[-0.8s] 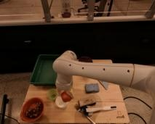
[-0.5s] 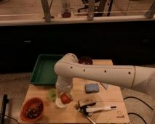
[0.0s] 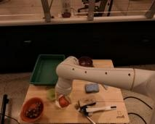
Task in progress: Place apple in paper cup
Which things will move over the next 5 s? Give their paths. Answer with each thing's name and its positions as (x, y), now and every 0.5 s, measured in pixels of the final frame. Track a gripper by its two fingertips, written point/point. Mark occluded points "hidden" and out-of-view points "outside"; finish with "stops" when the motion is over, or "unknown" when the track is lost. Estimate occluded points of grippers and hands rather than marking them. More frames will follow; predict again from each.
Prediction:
red apple: (64, 101) (62, 102) (62, 101) (61, 100) (61, 100) (61, 100) stops
robot's right gripper: (61, 102)/(60, 102) (60, 104)/(59, 103) (59, 103)/(58, 102) (59, 102)/(57, 101) (64, 102)/(51, 100) (67, 101)/(47, 98) (68, 100)/(47, 97) (68, 99)/(48, 96) (69, 98)/(49, 95) (70, 93)/(51, 89) (74, 89)/(55, 84)

